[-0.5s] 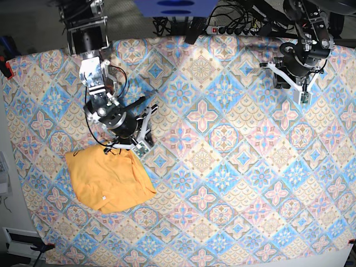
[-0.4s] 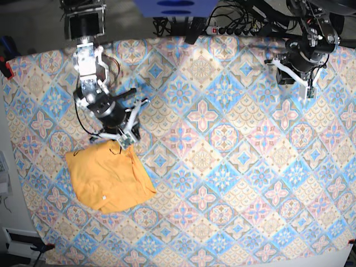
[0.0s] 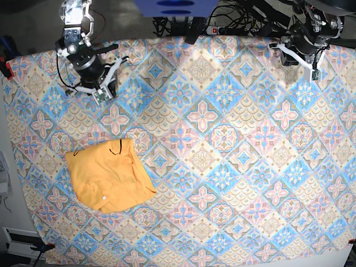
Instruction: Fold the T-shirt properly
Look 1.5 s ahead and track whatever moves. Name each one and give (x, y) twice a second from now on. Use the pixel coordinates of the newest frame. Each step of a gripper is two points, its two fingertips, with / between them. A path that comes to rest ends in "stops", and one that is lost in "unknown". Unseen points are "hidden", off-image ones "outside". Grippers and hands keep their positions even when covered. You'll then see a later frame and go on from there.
robot's left gripper: (290, 60)/(283, 60) (288, 28)/(282, 28) (270, 5)/(264, 5) outside
robot's right gripper: (111, 94)/(109, 95) (92, 40)/(90, 40) outside outside

